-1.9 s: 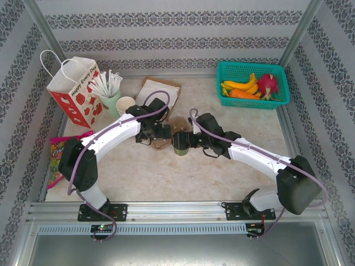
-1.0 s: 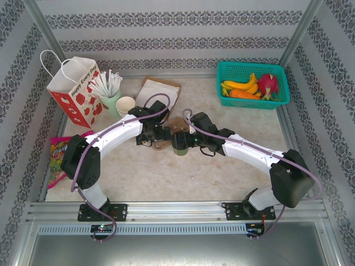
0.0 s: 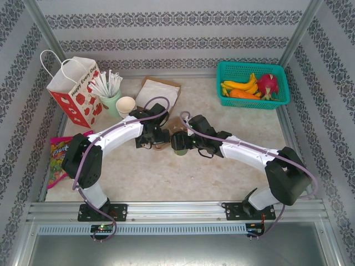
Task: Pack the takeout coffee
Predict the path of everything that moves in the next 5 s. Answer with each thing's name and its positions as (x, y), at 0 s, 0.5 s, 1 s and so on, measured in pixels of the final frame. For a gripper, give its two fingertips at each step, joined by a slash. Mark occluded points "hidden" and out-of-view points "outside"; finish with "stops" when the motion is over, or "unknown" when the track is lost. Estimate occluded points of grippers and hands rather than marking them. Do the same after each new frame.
green coffee cup with black lid: (181, 144) (185, 128) (190, 113) (192, 100) (190, 93) stops
robot's left gripper: (145, 145)/(165, 142) (142, 138)/(162, 134) (129, 137)/(147, 128) (132, 138)/(149, 129) (139, 142)/(156, 134) (140, 145)/(157, 136) (141, 146)/(158, 137) (140, 142)/(157, 134) (95, 114)/(113, 101) (49, 110)/(60, 92) (55, 99)/(62, 86)
robot's right gripper: (174, 143)/(188, 140) (179, 138)/(193, 137) (189, 117)/(202, 118) (187, 94)/(200, 96) (185, 88)/(198, 91) (184, 87)/(198, 90) (184, 87)/(199, 90) (185, 84)/(201, 88) (193, 88)/(211, 92) (178, 112)/(196, 111) (175, 113)/(193, 112)

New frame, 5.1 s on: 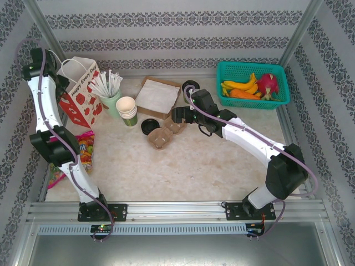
brown cardboard cup carrier: (167, 131) (167, 131) (167, 131) (167, 131) (167, 131) (176, 132) (191, 135) (207, 133) (214, 133) (219, 133) (224, 132)
red and white paper bag: (77, 92) (77, 91) (70, 93) (77, 118) (91, 135) (110, 140) (133, 146) (154, 141) (163, 139) (169, 137) (175, 136)
robot's left gripper: (57, 99)/(63, 89) (58, 90)/(59, 89) (45, 83)/(45, 83) (45, 117)/(45, 117) (70, 135)/(70, 135) (91, 139)/(91, 139) (103, 142)/(103, 142) (130, 136)/(130, 136) (149, 131)/(151, 130) (137, 119)/(155, 116) (153, 102)/(167, 114)
robot's right gripper: (175, 113)/(193, 112) (172, 115)/(190, 112) (170, 121)/(186, 113) (168, 131)/(177, 125) (165, 134)/(173, 129) (167, 133)/(171, 130) (189, 136)/(193, 134) (207, 134)/(211, 132) (215, 132)/(220, 132) (223, 132)/(227, 132) (223, 132)/(228, 132)

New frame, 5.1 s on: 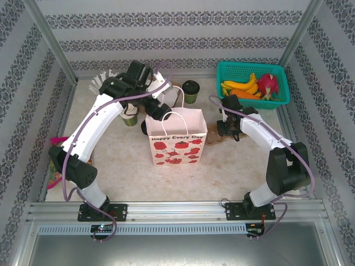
brown cardboard cup carrier: (225, 132) (226, 133) (230, 128) (230, 119) (205, 105) (190, 99) (188, 104) (188, 111) (189, 120) (188, 126) (188, 128)
red and white paper bag: (176, 136) (176, 136) (178, 136) (181, 135) (183, 136) (185, 137) (185, 138) (186, 139) (187, 138) (188, 135) (188, 135)
robot's left gripper: (157, 101)/(169, 114) (163, 104)/(169, 114) (167, 111)/(167, 111) (166, 115)/(167, 115) (169, 116)/(169, 116) (170, 116)/(170, 116) (170, 115)/(171, 115) (171, 114)/(171, 115) (172, 113)/(172, 114) (176, 112)/(176, 112) (178, 111)/(178, 111)
robot's right gripper: (222, 132)/(227, 131) (225, 130)/(230, 130) (231, 130)/(236, 130) (231, 116)/(236, 117) (209, 92)/(212, 93) (188, 99)/(191, 100) (189, 106)/(192, 107) (185, 111)/(187, 111) (191, 120)/(195, 121) (191, 127)/(195, 126) (190, 128)/(194, 127)

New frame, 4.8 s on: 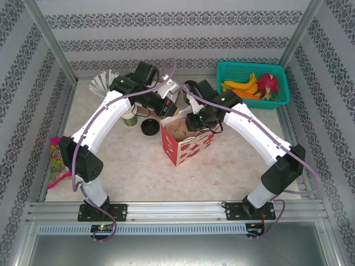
brown cardboard cup carrier: (187, 127) (188, 129) (190, 131) (192, 130) (191, 134) (190, 136) (190, 137) hidden hidden hidden hidden
robot's left gripper: (178, 113)/(178, 113) (176, 110)/(177, 110) (175, 107)/(175, 107) (176, 106)/(176, 106) (179, 106)/(179, 106) (165, 111)/(173, 117) (170, 125)/(177, 141) (185, 131)/(190, 145) (186, 140)/(188, 148) (185, 143)/(186, 146) (185, 144)/(185, 144)
robot's right gripper: (190, 128)/(194, 126) (191, 130)/(195, 128) (192, 133)/(196, 131) (195, 129)/(199, 127) (193, 139)/(197, 137) (191, 139)/(195, 137) (189, 138)/(194, 137) (189, 138)/(193, 136) (189, 138)/(193, 137) (188, 139)/(193, 138) (188, 141)/(193, 140)

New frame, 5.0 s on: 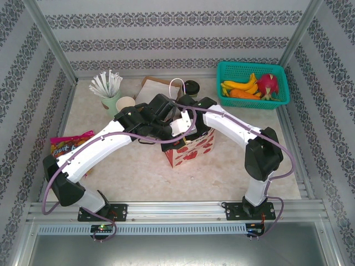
robot's left gripper: (185, 144)/(185, 144) (183, 144)/(183, 144) (171, 126)/(177, 139) (159, 121)/(171, 122) (164, 123)/(170, 123) (164, 123)/(164, 123) (163, 121)/(163, 121) (161, 120)/(161, 120) stops
robot's right gripper: (188, 141)/(193, 140) (188, 145)/(193, 144) (188, 145)/(192, 143) (188, 144)/(192, 143) (188, 144)/(192, 143) (189, 148)/(194, 146) (181, 144)/(193, 139) (189, 145)/(190, 145) (192, 150)/(192, 150) (190, 150)/(193, 149) (182, 144)/(189, 141)

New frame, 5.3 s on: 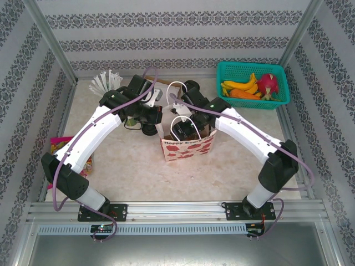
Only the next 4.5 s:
brown cardboard cup carrier: (187, 141) (186, 143) (185, 145) (185, 147) (184, 149) (192, 146) (189, 144) (184, 143) (180, 142) (179, 140)
red and white paper bag: (186, 132) (185, 134) (185, 136) (186, 138) (185, 139) (192, 138) (189, 135) (184, 133) (179, 132) (177, 131)
robot's left gripper: (160, 119)/(160, 119) (160, 120)/(160, 120) (162, 121)/(163, 121) (164, 120)/(165, 120) (165, 118)/(167, 119) (161, 103)/(173, 109) (143, 94)/(164, 97) (139, 92)/(161, 94) (140, 94)/(161, 99) (151, 92)/(171, 101)
robot's right gripper: (174, 137)/(183, 133) (181, 121)/(191, 112) (191, 116)/(201, 100) (191, 121)/(195, 110) (194, 119)/(194, 118) (204, 122)/(205, 122) (207, 120)/(208, 120) (199, 121)/(200, 121) (191, 122)/(192, 122) (188, 120)/(189, 120)

